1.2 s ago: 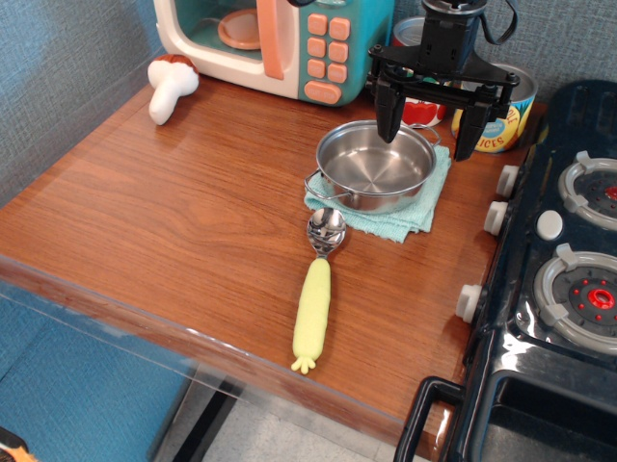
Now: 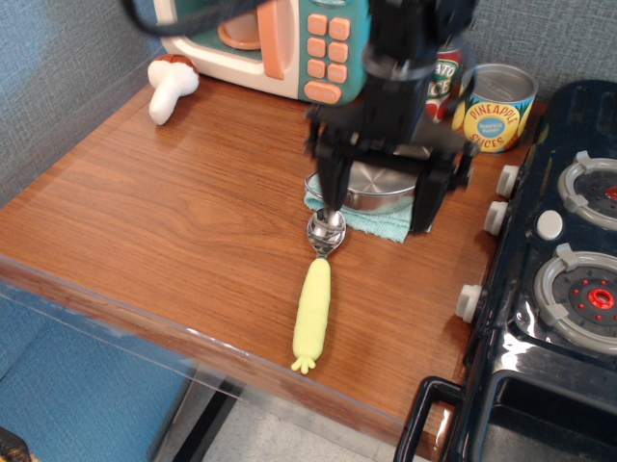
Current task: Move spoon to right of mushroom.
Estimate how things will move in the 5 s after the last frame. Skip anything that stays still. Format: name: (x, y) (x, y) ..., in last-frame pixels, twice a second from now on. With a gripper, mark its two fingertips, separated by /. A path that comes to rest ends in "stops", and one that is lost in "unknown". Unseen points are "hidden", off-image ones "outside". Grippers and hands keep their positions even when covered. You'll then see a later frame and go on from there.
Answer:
spoon with yellow-green handle: (317, 290) (322, 290) (319, 292) (300, 293) (297, 292) (290, 276) (249, 196) (216, 146) (202, 134) (204, 141) (204, 140)
black robot gripper: (333, 211)/(418, 232) (280, 280)/(359, 297) (260, 312)/(338, 325) (259, 315)/(337, 327) (268, 313)/(327, 322) (269, 295)/(308, 301) (228, 214)/(264, 219) (196, 157)/(227, 166) (182, 140)/(207, 151) (185, 146)/(212, 159) (162, 124)/(211, 141)

